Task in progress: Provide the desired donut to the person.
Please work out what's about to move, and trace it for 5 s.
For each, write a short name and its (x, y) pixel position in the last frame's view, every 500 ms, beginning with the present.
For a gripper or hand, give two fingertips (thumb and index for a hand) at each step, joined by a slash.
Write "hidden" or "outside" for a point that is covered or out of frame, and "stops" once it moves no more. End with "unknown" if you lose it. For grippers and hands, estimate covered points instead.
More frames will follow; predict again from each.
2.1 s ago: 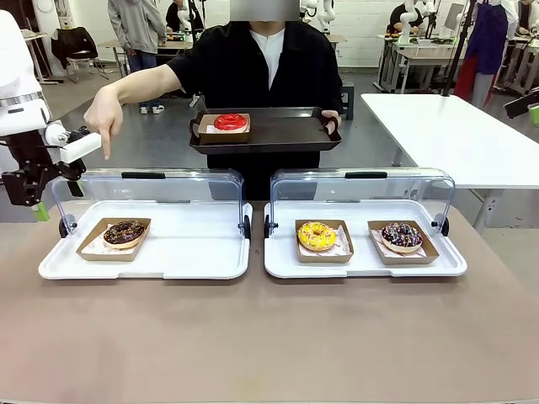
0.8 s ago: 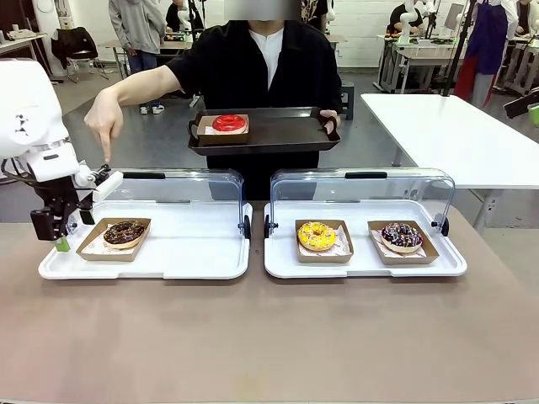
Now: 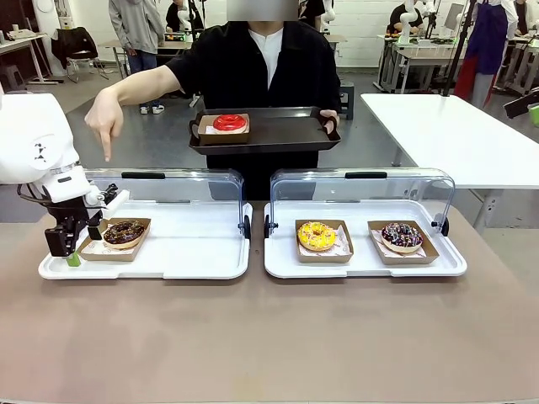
chocolate donut in paper box: (115, 238) (115, 238) (115, 238) (115, 238) (118, 237) (122, 236) (120, 235) (98, 234) (83, 210) (74, 172) (72, 153)
black serving tray: (265, 130) (265, 130) (264, 130) (264, 130) (264, 130) (265, 130) (265, 130) (264, 130) (263, 131) (262, 132) (258, 139)
red donut in paper box: (224, 128) (224, 128) (224, 129) (223, 129) (223, 129) (224, 129) (224, 129) (223, 129) (222, 129) (220, 130) (214, 136)
hand on the left: (115, 136)/(108, 160) (114, 136)/(107, 159) (113, 136)/(106, 159) (113, 137)/(106, 160) (113, 137)/(106, 161) (113, 137)/(107, 160) (113, 136)/(106, 160) (111, 135)/(104, 158) (133, 129)/(126, 151) (170, 121)/(166, 140) (181, 121)/(178, 138)
robot's left gripper: (75, 265)/(97, 241) (76, 265)/(98, 241) (78, 266)/(98, 242) (79, 263)/(97, 240) (92, 258)/(98, 250) (94, 257)/(96, 254) (94, 253)/(94, 253) (77, 245)/(78, 245) (13, 231)/(13, 231) (13, 182)/(14, 182) (35, 154)/(35, 154)

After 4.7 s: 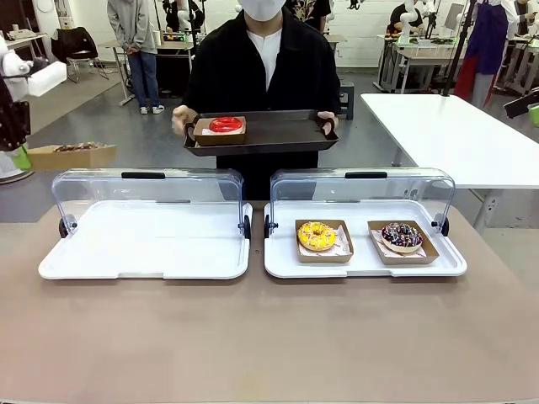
chocolate donut in paper box: (71, 157) (74, 151) (76, 146) (77, 144) (77, 144) (86, 115) (127, 60) (199, 62) (248, 96) (263, 115) (265, 118)
black serving tray: (261, 133) (255, 142) (249, 152) (246, 154) (246, 153) (246, 153) (245, 152) stops
red donut in paper box: (220, 130) (211, 140) (202, 149) (196, 151) (196, 149) stops
hand on the left: (184, 117)/(182, 136) (179, 124)/(175, 140) (174, 130)/(168, 145) (171, 132)/(164, 145) stops
hand on the right: (318, 115)/(325, 133) (321, 119)/(327, 139) (323, 123)/(329, 144) stops
robot's left gripper: (25, 168)/(25, 167) (36, 153)/(36, 153) (37, 154)/(37, 153) (37, 154)/(37, 153) (37, 154)/(37, 153) (43, 137)/(43, 137) (80, 54)/(81, 54) (174, 71)/(175, 70) (224, 105)/(224, 105) (239, 126)/(239, 126) (239, 127)/(240, 127)

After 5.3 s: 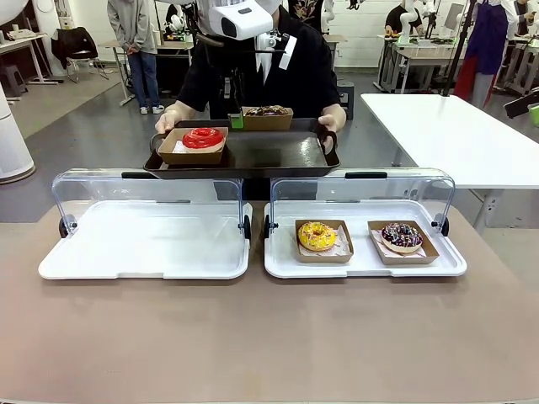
chocolate donut in paper box: (265, 118) (268, 126) (272, 136) (272, 136) (272, 139) (269, 140) (268, 140) (267, 140) (267, 140) (277, 138) (319, 127)
black serving tray: (243, 149) (244, 148) (243, 148) (243, 148) (242, 147) (241, 147) (241, 148) (240, 149) (241, 148) (253, 146) (299, 137)
red donut in paper box: (194, 146) (195, 145) (194, 144) (194, 145) (193, 144) (193, 144) (194, 145) (193, 146) (193, 145) (205, 143) (260, 135)
hand on the left: (168, 129)/(163, 141) (169, 128)/(163, 141) (168, 128)/(163, 140) (168, 129)/(163, 141) (167, 129)/(161, 141) (167, 129)/(161, 141) (167, 129)/(161, 141) (166, 131)/(160, 142) (166, 131)/(160, 143) (177, 129)/(172, 140) (226, 128)/(229, 140)
hand on the right: (319, 120)/(327, 146) (320, 120)/(328, 145) (319, 120)/(327, 145) (318, 120)/(327, 144) (316, 118)/(325, 143) (316, 118)/(324, 143) (315, 120)/(322, 143) (313, 119)/(321, 143) (313, 117)/(321, 142) (319, 117)/(328, 138) (342, 111)/(353, 120)
robot's left gripper: (239, 127)/(239, 127) (243, 135)/(243, 135) (247, 145)/(247, 144) (247, 148)/(249, 141) (249, 147)/(252, 136) (248, 147)/(252, 131) (246, 146)/(251, 128) (246, 147)/(251, 129) (232, 138)/(236, 120) (179, 127)/(186, 111) (155, 129)/(161, 113)

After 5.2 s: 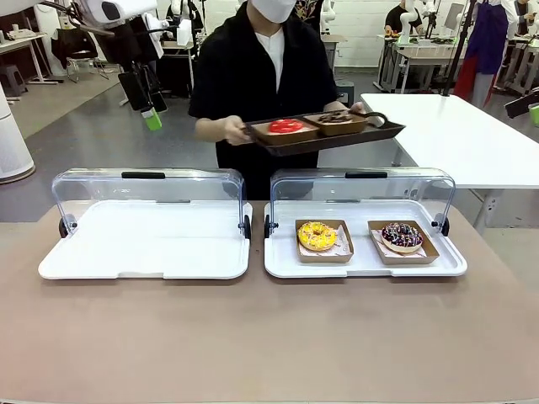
chocolate donut in paper box: (335, 123) (378, 113) (407, 117) (434, 127) (442, 131) (447, 135) stops
black serving tray: (318, 133) (373, 123) (409, 127) (444, 136) (452, 141) (456, 146) stops
red donut in paper box: (281, 131) (354, 125) (410, 131) (454, 141) (467, 146) (472, 151) stops
hand on the left: (245, 127)/(252, 140) (317, 127)/(327, 136) (384, 137)/(393, 144) (437, 150)/(442, 156) (454, 155)/(457, 160) (460, 159)/(463, 166) stops
hand on the right: (350, 109)/(363, 112) (366, 99)/(380, 98) (379, 105)/(396, 103) (398, 118)/(411, 116) (405, 123)/(418, 123) (409, 124)/(423, 126) stops
robot's left gripper: (157, 129)/(163, 112) (159, 128)/(165, 112) (119, 101)/(135, 87) (38, 110)/(63, 96) (28, 128)/(52, 110) (18, 135)/(42, 116) stops

